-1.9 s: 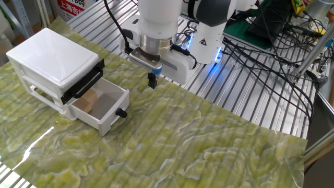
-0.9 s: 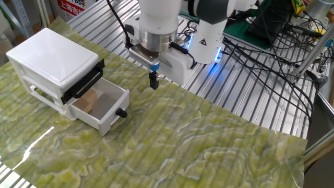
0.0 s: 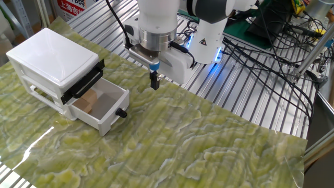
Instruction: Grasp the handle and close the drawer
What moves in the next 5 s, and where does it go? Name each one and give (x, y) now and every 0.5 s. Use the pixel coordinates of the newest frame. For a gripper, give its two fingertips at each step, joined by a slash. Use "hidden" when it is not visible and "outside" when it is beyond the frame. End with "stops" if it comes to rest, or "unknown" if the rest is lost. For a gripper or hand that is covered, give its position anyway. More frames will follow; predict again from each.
gripper: (155, 87)/(155, 87) (155, 88)/(155, 88) (155, 89)/(155, 89) (153, 91)/(153, 91) (146, 92)/(146, 92) (146, 93)/(146, 93) (142, 92)/(142, 92) stops

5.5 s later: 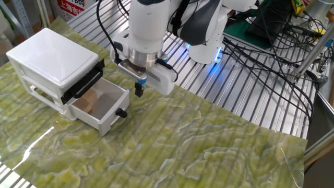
gripper: (139, 94)/(139, 94) (138, 96)/(138, 96) (138, 98)/(138, 98) (137, 100)/(137, 100) (136, 101)/(136, 101) (136, 102)/(136, 102) (135, 103)/(135, 103) (135, 104)/(135, 104) (134, 105)/(134, 105) (133, 105)/(133, 105) (130, 104)/(130, 104)

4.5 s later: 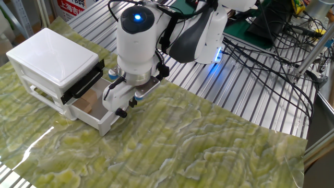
gripper: (133, 105)/(133, 105) (130, 104)/(130, 104) (130, 104)/(130, 104) (131, 105)/(131, 105) (132, 106)/(132, 106) (133, 106)/(133, 106) (133, 106)/(133, 106) (133, 106)/(133, 106) (138, 100)/(122, 117) (131, 104)/(117, 123) (131, 107)/(116, 126)

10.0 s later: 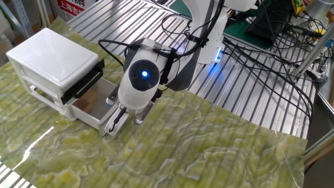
white drawer with black knob: (95, 102) (93, 102) (92, 101) (90, 100) (88, 99) (87, 98) (87, 98) (86, 98) (86, 98) (84, 96) (82, 95)
wooden block: (85, 101) (84, 101) (83, 100) (81, 99) (79, 98) (78, 97) (78, 97) (77, 97) (77, 97) (76, 96) (74, 95)
gripper: (125, 113)/(122, 117) (124, 111)/(122, 115) (122, 111)/(119, 115) (120, 111)/(118, 114) (117, 110)/(114, 113) (116, 110)/(114, 113) (116, 109)/(114, 113) (116, 109)/(113, 112) (116, 109)/(113, 112) (115, 107)/(112, 110) (112, 106)/(110, 109)

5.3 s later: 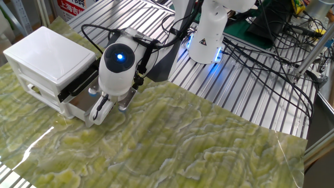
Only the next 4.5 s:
white drawer with black knob: (81, 94) (80, 93) (79, 93) (78, 92) (77, 91) (75, 90) (74, 90) (72, 89) stops
gripper: (111, 105)/(109, 109) (110, 104)/(108, 107) (109, 103)/(106, 106) (107, 101)/(104, 105) (105, 100)/(103, 104) (104, 100)/(101, 103) (103, 99)/(100, 102) stops

